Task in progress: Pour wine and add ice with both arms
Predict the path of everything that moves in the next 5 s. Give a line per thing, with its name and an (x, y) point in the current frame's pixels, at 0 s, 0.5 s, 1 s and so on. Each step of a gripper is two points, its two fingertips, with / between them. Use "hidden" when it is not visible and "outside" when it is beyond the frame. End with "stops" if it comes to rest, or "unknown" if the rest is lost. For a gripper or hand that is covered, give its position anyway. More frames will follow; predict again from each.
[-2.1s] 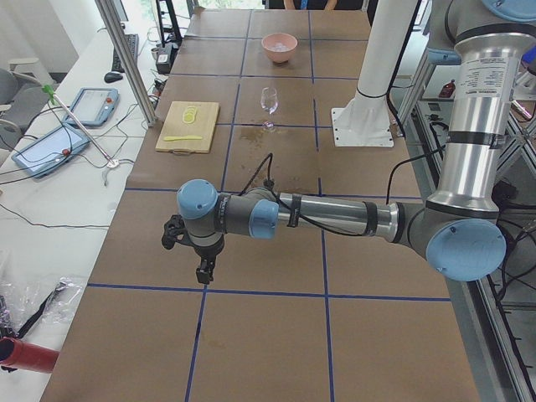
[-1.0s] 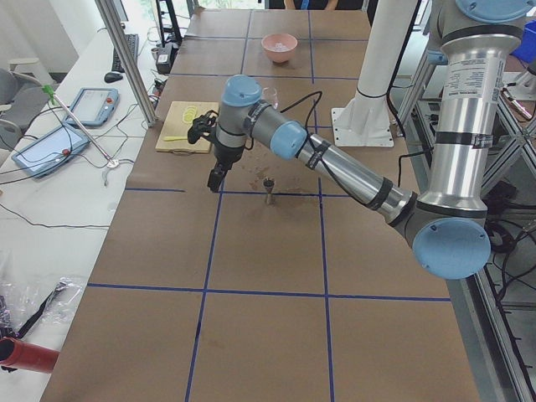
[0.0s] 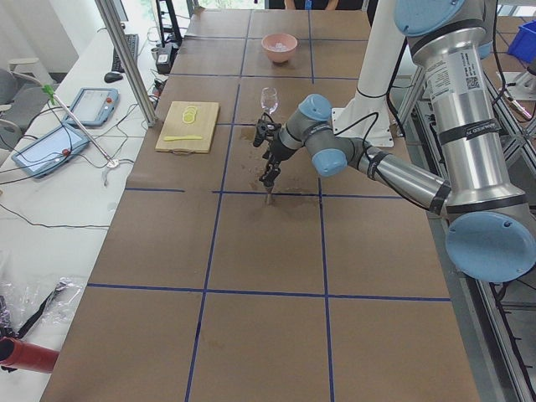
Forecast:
robot's left gripper: (262, 180)/(265, 160) (273, 183)/(273, 163) (287, 185)/(285, 167) (293, 185)/(290, 169) (290, 192)/(286, 177) (287, 201)/(282, 185) (282, 201)/(277, 185) (273, 200)/(267, 184) (270, 201)/(265, 186) (269, 201)/(264, 188) (266, 201)/(262, 191)

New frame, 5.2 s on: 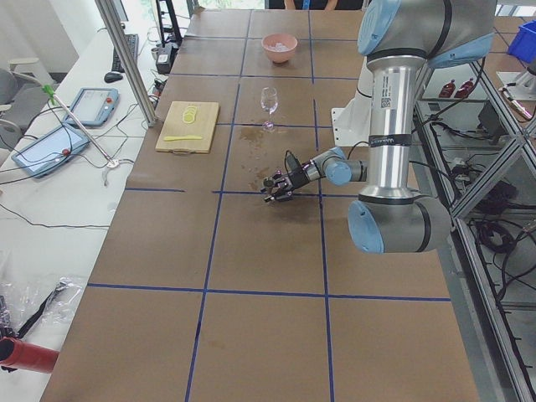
steel jigger: (269, 191) (265, 182) (262, 173) (258, 164) (251, 139) (247, 127) (243, 119) (241, 111) (240, 107) (245, 103) (249, 100)
robot's left gripper: (265, 201)/(261, 191) (262, 196)/(260, 192) (257, 186)/(256, 182) (252, 172)/(251, 168) (243, 145)/(242, 141) (240, 134)/(239, 130) (237, 126)/(236, 123) (233, 117)/(233, 113) (232, 112)/(232, 109) (232, 100)/(233, 97) (238, 103)/(239, 100)

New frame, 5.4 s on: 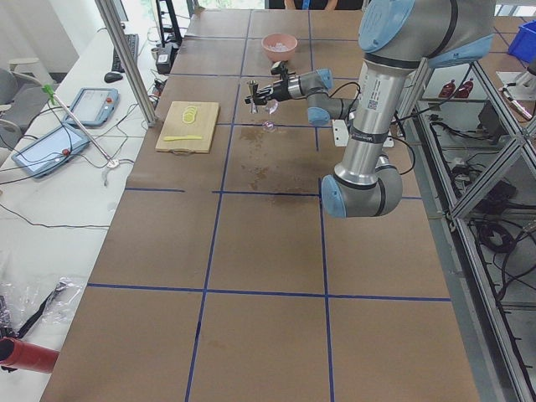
steel jigger: (253, 97) (259, 97) (264, 97) (265, 96) (264, 94) (264, 91) (263, 88) stops
robot's left gripper: (246, 102)/(247, 100) (252, 104)/(254, 102) (256, 101)/(258, 100) (257, 100)/(259, 100) (257, 99)/(259, 99) (257, 95)/(259, 96) (255, 91)/(257, 93) (254, 89)/(257, 92) (254, 88)/(256, 91) stops
robot's right gripper: (260, 2)/outside (260, 2)/outside (260, 2)/outside (262, 9)/(264, 4) (263, 15)/(266, 9) (264, 21)/(266, 15) (264, 23)/(267, 17) (265, 26)/(268, 20) stops

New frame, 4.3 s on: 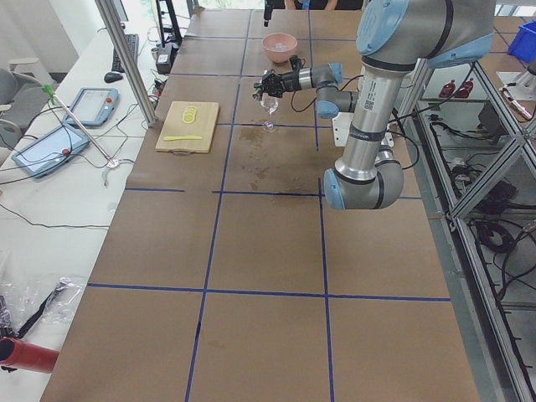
steel jigger: (262, 85) (262, 86) (261, 86) (262, 86) (263, 86) (264, 87) (263, 94) (262, 104) (260, 114) (259, 122) (259, 125)
robot's left gripper: (254, 87)/(256, 91) (254, 85)/(255, 89) (254, 85)/(255, 89) (255, 80)/(256, 83) (255, 83)/(256, 84) (255, 90)/(257, 89) (254, 96)/(256, 94) (253, 107)/(255, 104) (252, 117)/(254, 114) (252, 126)/(253, 122) (252, 130)/(253, 126)
robot's right gripper: (266, 28)/(269, 22) (266, 29)/(269, 22) (267, 31)/(270, 24) (268, 31)/(270, 24) (271, 33)/(273, 26) (272, 38)/(274, 30) (274, 41)/(275, 33) (276, 44)/(277, 35) (277, 47)/(279, 38) (277, 48)/(279, 40) (277, 50)/(279, 43)

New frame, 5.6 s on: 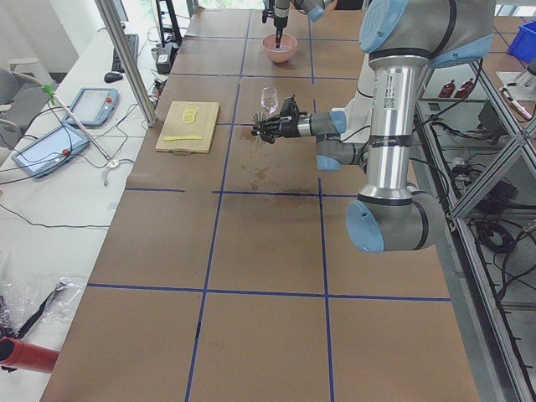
steel jigger: (259, 128) (259, 139) (260, 151) (260, 162) (258, 173) (260, 179) (263, 184) (266, 190) (268, 192) stops
robot's left gripper: (252, 133)/(253, 130) (252, 133)/(254, 130) (255, 151)/(257, 147) (256, 169)/(256, 165) (253, 179)/(253, 174) (252, 188)/(252, 183) (258, 190)/(258, 185) (261, 195)/(261, 191) stops
robot's right gripper: (278, 49)/(278, 47) (277, 45)/(278, 43) (276, 41)/(276, 39) (276, 37)/(277, 36) (274, 36)/(274, 35) (273, 35)/(273, 35) (270, 34)/(270, 34) (268, 34)/(268, 33) stops

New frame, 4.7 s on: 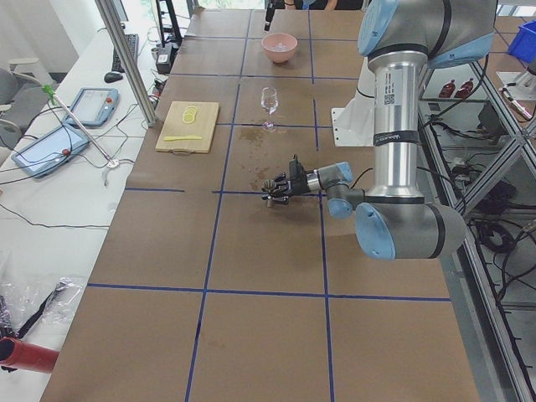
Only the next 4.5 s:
robot's left gripper: (262, 197)/(262, 191) (262, 196)/(263, 185) (266, 203)/(267, 186) (271, 201)/(273, 185) (283, 198)/(286, 181) (298, 188)/(302, 172) (306, 181)/(311, 165) (294, 178)/(303, 164) (278, 178)/(290, 165) (268, 180)/(282, 168)
robot's right gripper: (266, 33)/(267, 32) (266, 33)/(266, 32) (265, 32)/(265, 32) (265, 32)/(265, 32) (264, 32)/(265, 32) (265, 37)/(265, 37) (267, 45)/(267, 45) (268, 59)/(268, 59) (266, 70)/(266, 70) (268, 81)/(268, 80)

